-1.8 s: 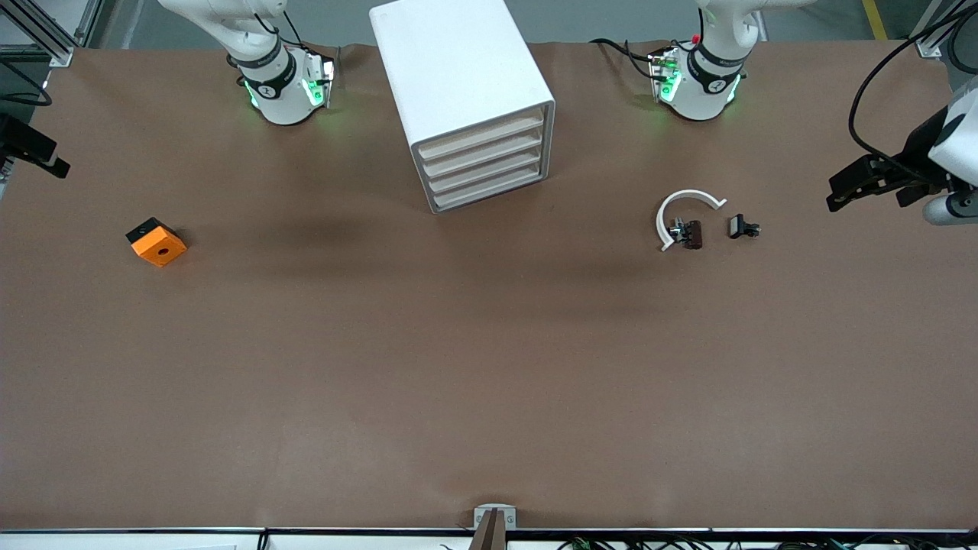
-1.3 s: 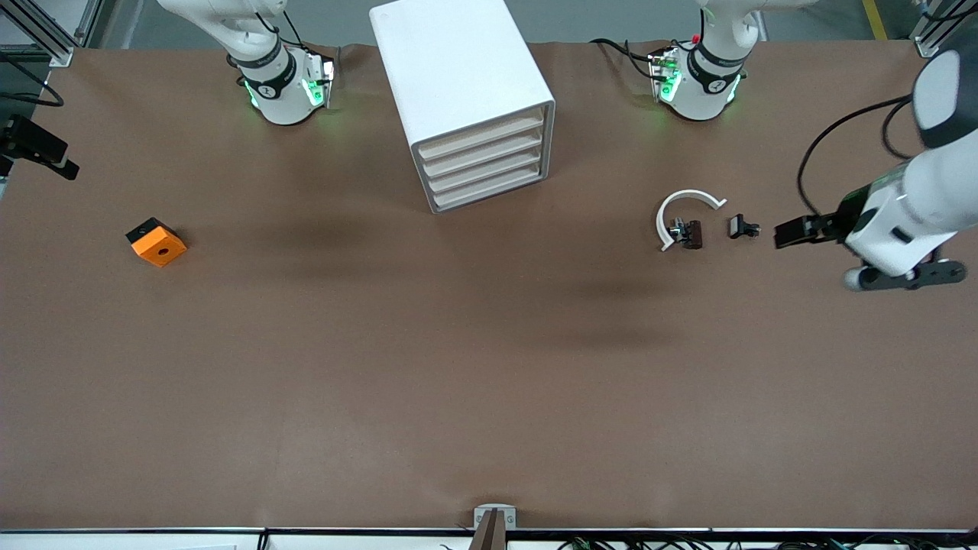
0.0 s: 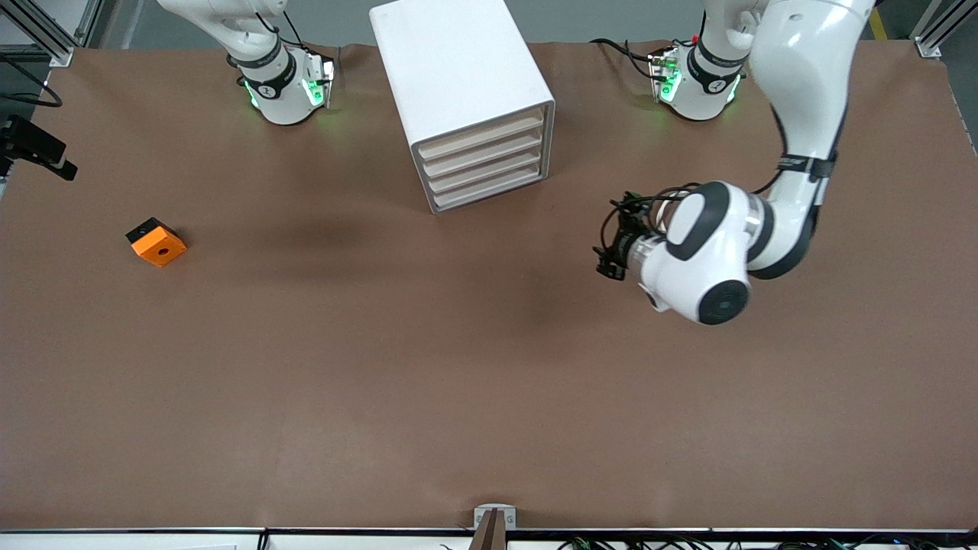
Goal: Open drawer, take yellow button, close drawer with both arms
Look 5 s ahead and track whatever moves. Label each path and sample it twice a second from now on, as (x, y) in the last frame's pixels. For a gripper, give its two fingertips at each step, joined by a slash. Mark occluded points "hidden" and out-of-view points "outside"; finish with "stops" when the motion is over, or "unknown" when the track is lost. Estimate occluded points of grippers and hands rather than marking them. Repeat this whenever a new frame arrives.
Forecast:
white top drawer: (466, 82) (466, 82) (466, 82) (466, 82) (467, 86) (484, 130) (492, 152) stops
robot's left gripper: (595, 244)/(610, 202) (536, 196)/(539, 158) (508, 154)/(508, 125) (509, 131)/(509, 118) (510, 126)/(510, 121) (529, 164)/(529, 160) (534, 191)/(535, 182) (561, 242)/(561, 203) (639, 275)/(651, 226) (702, 287)/(741, 248) (753, 284)/(803, 259)
robot's right gripper: (9, 171)/(72, 175) (9, 171)/(72, 175) (9, 171)/(72, 175) (9, 171)/(72, 175) (8, 171)/(71, 175) outside/(65, 175) (3, 174)/(67, 179) (51, 223)/(108, 228) (85, 221)/(139, 232) (235, 185)/(283, 209) (385, 132)/(426, 163)

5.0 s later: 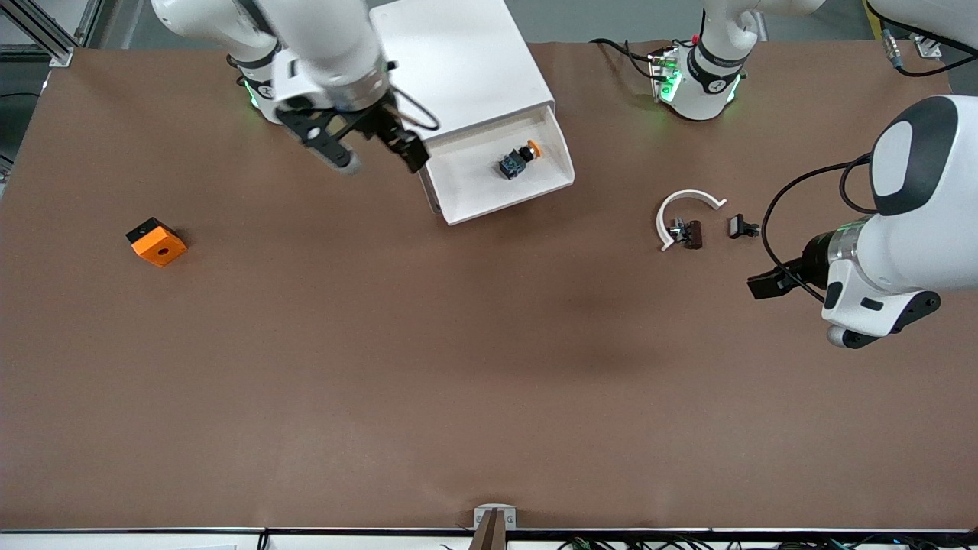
yellow push button with dark body: (520, 159) (520, 159) (520, 159) (520, 159) (520, 159) (520, 159) (520, 161) (521, 162) (473, 203) (329, 268) (220, 319)
robot's left gripper: (753, 284)/(803, 259) (741, 290)/(790, 267) (743, 286)/(791, 263) (742, 283)/(790, 261) (738, 282)/(786, 260) (728, 280)/(777, 259) (721, 281)/(770, 261) (708, 278)/(757, 258) (631, 289)/(675, 266) (518, 256)/(559, 237) (483, 225)/(523, 208)
robot's right gripper: (375, 135)/(417, 166) (459, 139)/(495, 170) (485, 148)/(519, 178) (493, 152)/(527, 181) (496, 151)/(530, 180) (496, 152)/(529, 181) (502, 161)/(524, 179) (508, 167)/(522, 181) (462, 208)/(479, 221) (303, 289)/(322, 298) (204, 333)/(224, 339)

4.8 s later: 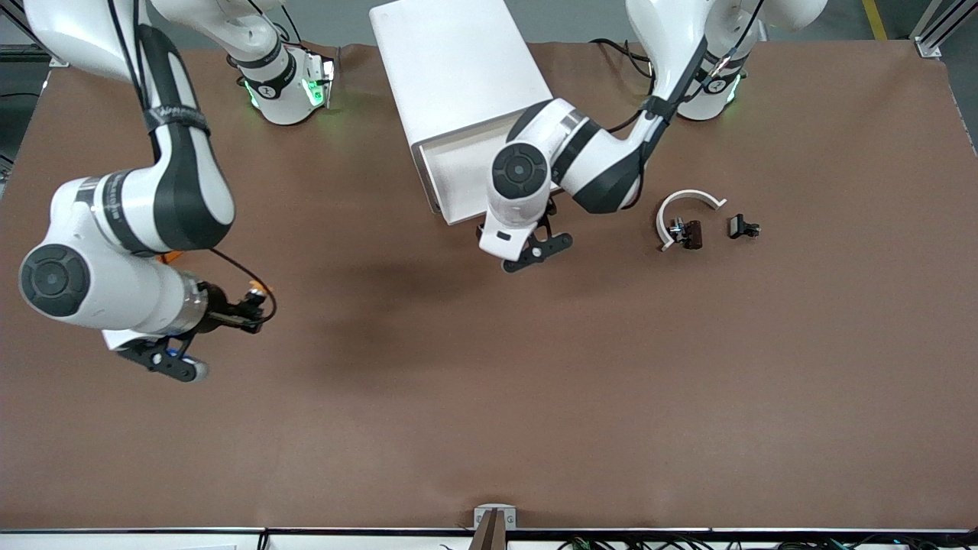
white top drawer: (494, 156) (484, 134) (471, 95) (466, 82) stops
yellow push button with dark body: (252, 301) (188, 336) (162, 338) (174, 332) stops
robot's left gripper: (495, 238)/(535, 220) (474, 211)/(514, 195) (461, 185)/(499, 168) (461, 172)/(499, 155) (460, 169)/(497, 152) (472, 195)/(509, 176) (538, 274)/(577, 250) (632, 320)/(674, 295) (713, 328)/(760, 306) (773, 295)/(827, 278) (807, 246)/(866, 231)
robot's right gripper: (241, 312)/(260, 320) (176, 348)/(196, 352) (149, 349)/(168, 351) (161, 342)/(178, 344) (161, 341)/(184, 344) (136, 338)/(179, 340) (120, 292)/(170, 296) (110, 246)/(167, 248) (90, 227)/(149, 230) (63, 227)/(124, 231) (62, 202)/(124, 206)

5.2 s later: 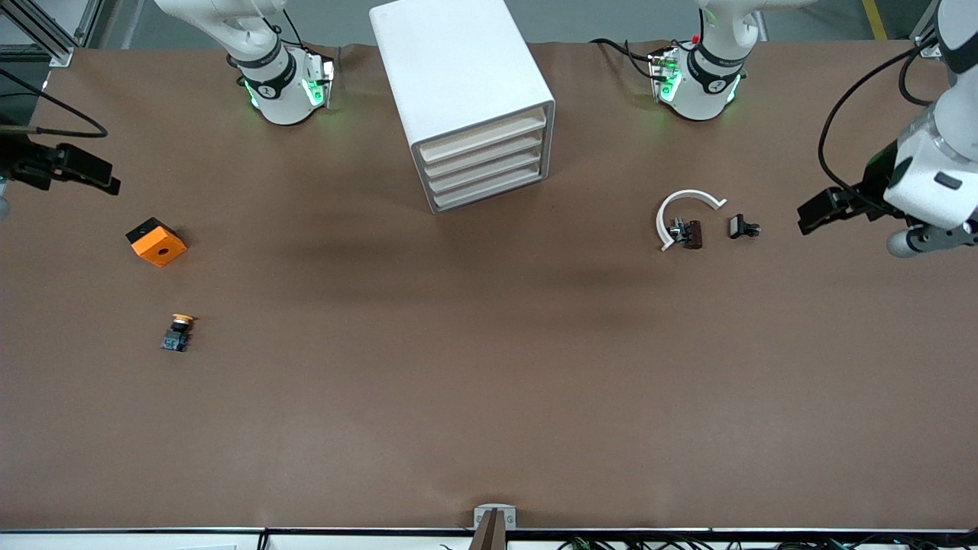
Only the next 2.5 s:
robot's left gripper: (804, 230)/(865, 217) (813, 194)/(876, 186) (814, 191)/(878, 184) (816, 191)/(879, 184) (819, 189)/(884, 185) (822, 187)/(888, 183)
robot's right gripper: (53, 185)/(116, 189) (32, 167)/(94, 173) (35, 165)/(97, 170) (31, 167)/(93, 172) (17, 176)/(81, 178) (18, 177)/(82, 179)

